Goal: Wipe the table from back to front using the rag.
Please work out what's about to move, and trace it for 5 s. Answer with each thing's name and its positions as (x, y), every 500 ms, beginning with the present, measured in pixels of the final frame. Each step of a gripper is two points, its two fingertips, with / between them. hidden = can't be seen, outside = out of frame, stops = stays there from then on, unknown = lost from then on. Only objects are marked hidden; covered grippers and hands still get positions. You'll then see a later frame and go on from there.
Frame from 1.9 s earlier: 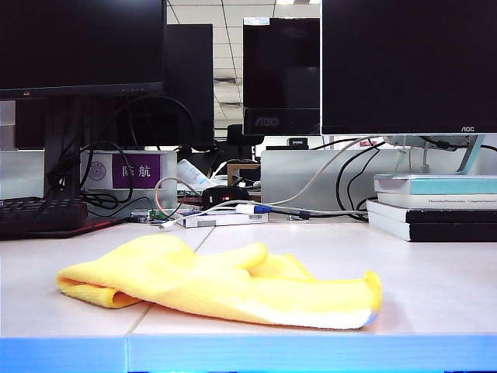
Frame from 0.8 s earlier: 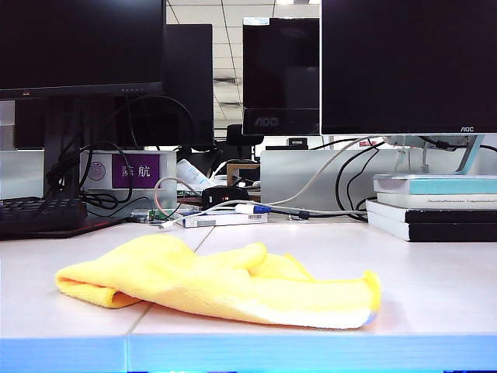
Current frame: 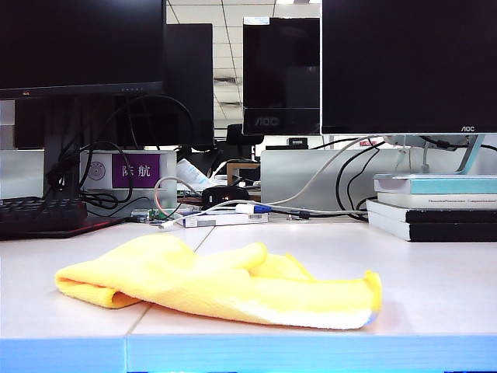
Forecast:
yellow rag: (219, 283) (219, 283) (220, 283) (225, 285) (230, 287) (234, 292) (238, 290) (247, 274) (260, 259) (271, 249) (272, 244)
robot's right gripper: outside (191, 99)/(215, 110) (168, 233)/(211, 227) (210, 281)/(215, 279) (218, 280)/(224, 281) (225, 290)/(232, 290) (228, 288)/(235, 288) (235, 266)/(241, 266) (250, 258)/(255, 258) (267, 251)/(271, 251) (264, 245)/(268, 245)

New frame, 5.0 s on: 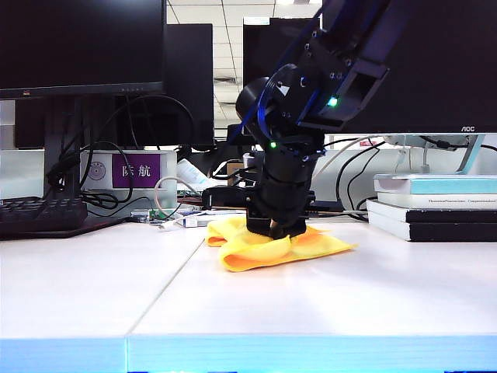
yellow rag: (272, 244) (273, 238) (274, 233) (273, 229) (274, 225) (279, 223) (279, 222) (279, 220) (265, 199) (256, 194) (252, 192)
robot's left gripper: outside outside outside outside outside outside outside outside outside outside (120, 24)/(131, 14)
robot's right gripper: (264, 245)/(268, 245) (264, 240)/(268, 241) (267, 236)/(271, 236) (265, 232)/(268, 232) (270, 228)/(273, 228) (273, 225)/(276, 225) (271, 225)/(274, 225) (251, 212)/(288, 213) (241, 152)/(278, 158) (253, 135)/(266, 138) (236, 128)/(262, 137)

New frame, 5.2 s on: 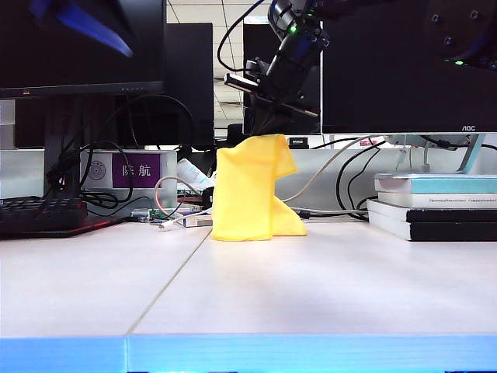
yellow rag: (252, 191) (249, 192) (252, 192) (254, 218) (255, 225) stops
robot's left gripper: (141, 54)/(151, 45) (178, 87)/(190, 80) (192, 112)/(211, 107) (208, 138)/(226, 137) (215, 72)/(217, 71) outside outside outside outside outside outside
robot's right gripper: (247, 134)/(251, 135) (242, 132)/(244, 132) (223, 105)/(258, 122) (230, 107)/(232, 109) (236, 61)/(238, 62) outside outside outside stops

